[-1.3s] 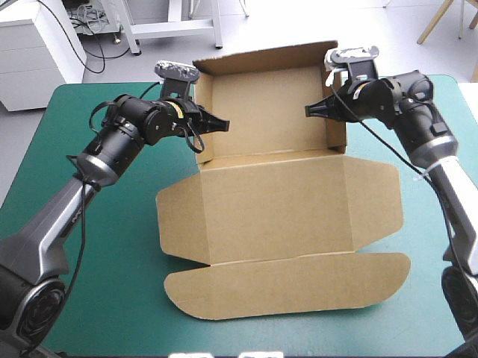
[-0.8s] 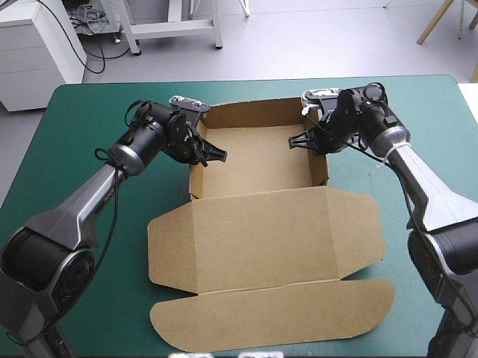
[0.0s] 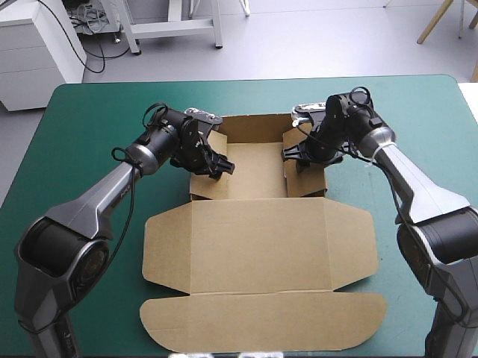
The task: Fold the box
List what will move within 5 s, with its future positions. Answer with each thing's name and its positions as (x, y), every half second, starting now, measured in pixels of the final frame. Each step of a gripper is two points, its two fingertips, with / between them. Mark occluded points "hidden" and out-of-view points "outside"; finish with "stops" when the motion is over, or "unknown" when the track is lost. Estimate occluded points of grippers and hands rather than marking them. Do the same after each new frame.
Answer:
brown cardboard box with lid: (260, 240) (260, 237) (260, 237) (260, 237) (260, 237) (260, 238) (294, 222) (367, 202) (400, 204) (407, 209) (408, 213)
left gripper: (190, 171)/(216, 177) (179, 169)/(203, 176) (145, 149)/(164, 161) (126, 168)/(135, 195) (107, 240)/(114, 269) (107, 273)/(114, 300) stops
right gripper: (301, 168)/(327, 164) (294, 165)/(321, 160) (309, 153)/(333, 145) (314, 151)/(338, 143) (304, 157)/(329, 149) (301, 163)/(318, 160) (342, 145)/(349, 143) (431, 135)/(439, 136) outside outside (459, 147)/(477, 151)

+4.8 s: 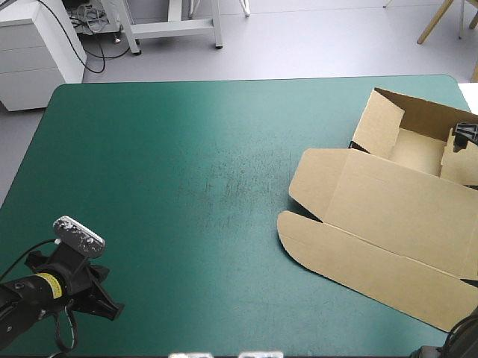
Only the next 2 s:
left gripper: (107, 271)/(114, 299) (107, 270)/(114, 299) (107, 269)/(115, 298) (113, 257)/(120, 289) (115, 271)/(120, 304)
right gripper: (458, 149)/(477, 153) (462, 135)/(477, 139) (467, 100)/(477, 104) (378, 158)/(385, 142) (358, 259)/(360, 228)

